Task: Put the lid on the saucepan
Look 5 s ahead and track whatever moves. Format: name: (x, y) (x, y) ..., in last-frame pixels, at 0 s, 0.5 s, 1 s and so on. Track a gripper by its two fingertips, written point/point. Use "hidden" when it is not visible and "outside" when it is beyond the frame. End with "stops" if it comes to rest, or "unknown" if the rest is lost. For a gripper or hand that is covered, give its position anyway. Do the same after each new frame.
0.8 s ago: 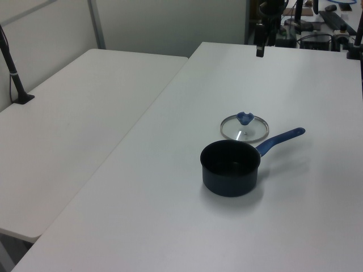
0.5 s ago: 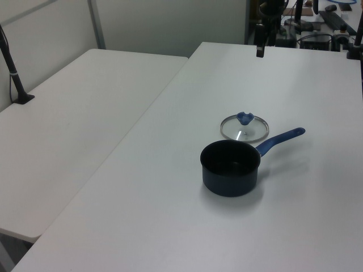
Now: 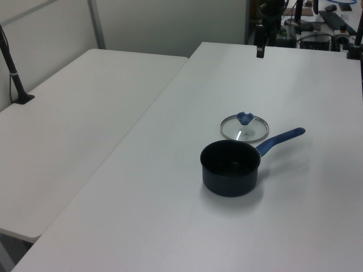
glass lid with blue knob: (244, 128) (244, 128) (244, 128) (244, 128) (244, 128) (244, 127) (238, 117) (231, 111) (230, 132) (231, 144) (232, 152)
gripper: (271, 47)/(260, 58) (270, 49)/(261, 60) (261, 70)/(254, 82) (254, 98)/(249, 111) (248, 112)/(244, 125) (247, 116)/(244, 125) (243, 106)/(240, 115) (234, 98)/(230, 107) (233, 118)/(230, 129) (234, 134)/(231, 146) (235, 137)/(231, 149)

